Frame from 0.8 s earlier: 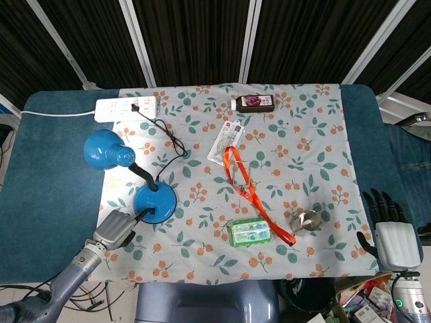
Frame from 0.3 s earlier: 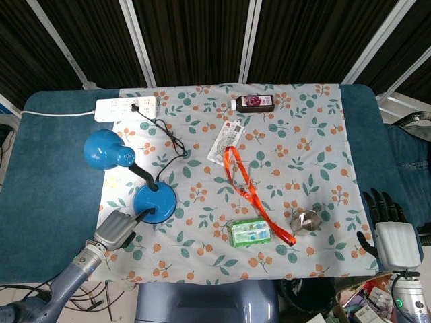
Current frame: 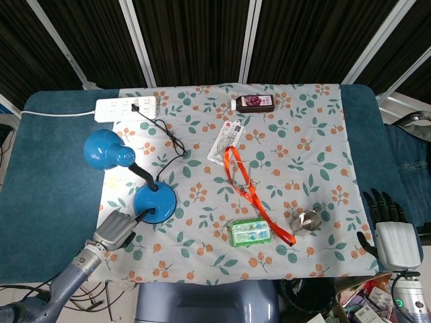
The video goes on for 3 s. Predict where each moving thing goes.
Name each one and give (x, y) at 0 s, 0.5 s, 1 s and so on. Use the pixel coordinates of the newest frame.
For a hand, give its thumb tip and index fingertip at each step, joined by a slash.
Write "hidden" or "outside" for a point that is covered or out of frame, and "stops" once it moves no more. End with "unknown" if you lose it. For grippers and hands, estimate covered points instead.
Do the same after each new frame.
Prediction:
left hand: (134, 233)/(154, 211) (134, 233)/(154, 211) (134, 233)/(154, 211) (134, 232)/(153, 209) (132, 227)/(148, 199) (102, 226)/(112, 189) (50, 226)/(50, 186)

